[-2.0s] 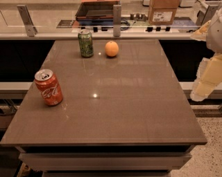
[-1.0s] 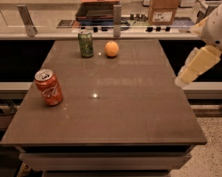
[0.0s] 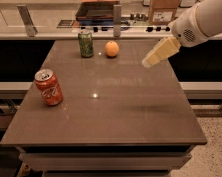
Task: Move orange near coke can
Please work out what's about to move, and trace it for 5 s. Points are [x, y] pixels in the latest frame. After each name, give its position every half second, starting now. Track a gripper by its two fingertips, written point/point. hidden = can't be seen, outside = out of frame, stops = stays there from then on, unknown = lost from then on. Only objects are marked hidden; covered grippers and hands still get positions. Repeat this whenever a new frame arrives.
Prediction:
robot gripper with yellow fingers: [145, 64]/[169, 25] [137, 60]/[161, 26] [130, 59]/[153, 27] [124, 60]/[147, 30] [123, 59]/[145, 30] [119, 57]/[142, 31] [116, 55]/[137, 32] [113, 55]/[133, 33] [109, 56]/[128, 35] [105, 56]/[123, 36] [104, 56]/[119, 38]

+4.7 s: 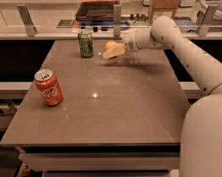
orange fruit: [112, 49] [112, 49] [112, 49] [111, 49] [110, 48] [111, 47] [113, 43] [111, 44] [104, 48] [96, 54] [86, 62]
robot gripper with yellow fingers: [105, 56]/[122, 36] [103, 56]/[118, 39] [103, 53]/[109, 43] [103, 52]/[108, 43] [102, 51]/[108, 42] [103, 49]/[108, 40] [104, 45]/[110, 37] [102, 46]/[109, 37] [95, 51]/[102, 40] [86, 57]/[94, 45] [76, 67]/[85, 52]

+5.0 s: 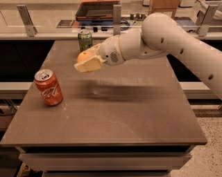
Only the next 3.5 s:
orange fruit: [86, 62] [84, 70] [82, 78] [80, 86] [77, 89] [77, 89] [76, 90] [75, 90]
robot gripper with yellow fingers: [76, 67]/[85, 52] [74, 76]/[82, 61] [72, 85]/[79, 69] [70, 92]/[76, 76] [68, 95]/[74, 79] [67, 95]/[74, 79] [66, 96]/[73, 80] [66, 105]/[76, 75]

